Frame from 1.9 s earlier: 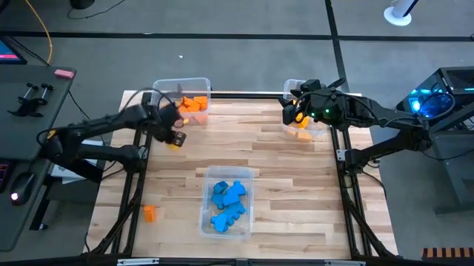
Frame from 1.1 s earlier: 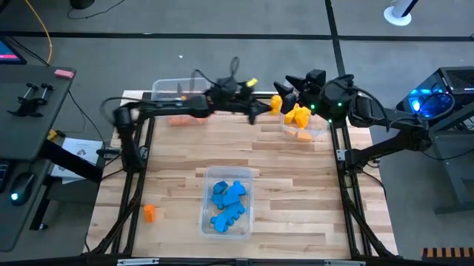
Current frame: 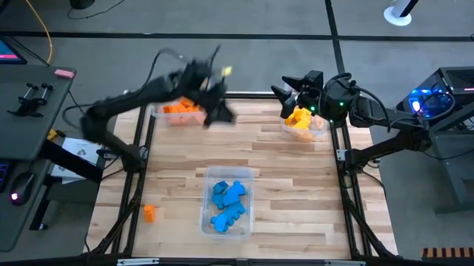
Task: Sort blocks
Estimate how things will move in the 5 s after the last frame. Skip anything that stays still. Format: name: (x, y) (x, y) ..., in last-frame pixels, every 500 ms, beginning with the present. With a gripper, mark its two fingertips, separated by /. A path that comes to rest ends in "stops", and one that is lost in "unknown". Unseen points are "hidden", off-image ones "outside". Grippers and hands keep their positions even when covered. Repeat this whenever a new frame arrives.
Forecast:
orange block: (150, 214) (150, 214) (150, 214) (150, 214) (148, 213) (147, 212) (147, 210) (150, 207) (150, 207) (162, 205) (170, 199)
robot's left gripper: (239, 116)/(238, 121) (172, 175)/(176, 179) (143, 199)/(151, 203) (142, 205)/(150, 208) (142, 208)/(150, 210) (136, 204)/(144, 207) (144, 208)/(152, 210) (161, 197)/(169, 200) (146, 206)/(153, 210) (156, 209)/(163, 212) (166, 198)/(172, 201)

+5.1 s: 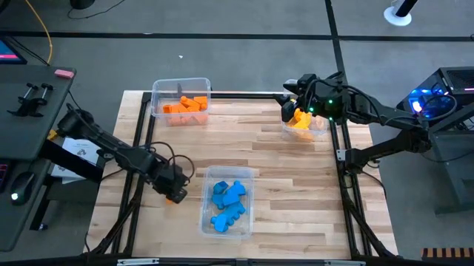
robot's left gripper: (168, 196)/(174, 200) (166, 196)/(166, 197) (166, 193)/(166, 193) (166, 193)/(166, 193) (165, 193)/(165, 193) (160, 187)/(160, 187) (166, 193)/(166, 193) (164, 195)/(164, 195) (165, 193)/(165, 193) (169, 199)/(169, 199) (168, 197)/(168, 197)

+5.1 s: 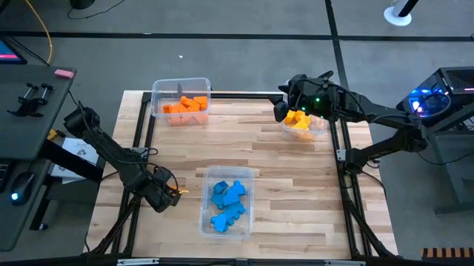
orange block: (173, 195) (173, 196) (172, 201) (171, 201) (172, 201) (173, 201) hidden hidden hidden (193, 147) (194, 138)
robot's left gripper: (166, 195)/(166, 195) (167, 195)/(167, 195) (161, 195)/(161, 195) (162, 196)/(162, 196) (166, 206)/(168, 210) (165, 201)/(170, 213) (163, 197)/(170, 210) (166, 197)/(172, 210) (168, 197)/(173, 207) (179, 179)/(182, 184) (218, 117)/(221, 122)
robot's right gripper: (268, 96)/(278, 88) (267, 96)/(277, 88) (267, 96)/(277, 88) (267, 96)/(277, 88) (267, 96)/(277, 88) (268, 98)/(277, 90) (268, 99)/(278, 91) (268, 99)/(278, 91) (268, 99)/(278, 91) (267, 97)/(277, 89) (260, 90)/(268, 82)

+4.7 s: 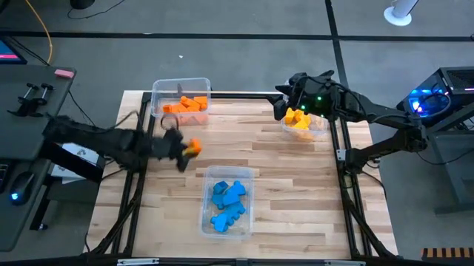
orange block: (193, 147) (194, 133) (195, 119) (196, 107) stops
robot's left gripper: (193, 151)/(196, 156) (207, 91)/(212, 96) (181, 92)/(188, 96) (198, 84)/(205, 89) (202, 108)/(202, 112) (188, 119)/(188, 119) (186, 130)/(186, 130) (188, 135)/(188, 135) (188, 135)/(188, 135) (180, 131)/(180, 131) (182, 136)/(182, 136)
robot's right gripper: (265, 96)/(275, 88) (262, 84)/(268, 75) (262, 83)/(269, 74) (272, 81)/(279, 71) (294, 104)/(300, 94) (292, 131)/(292, 130) (286, 123)/(286, 123) (289, 135)/(289, 135) (302, 136)/(302, 136) (303, 140)/(303, 140) (298, 146)/(298, 146)

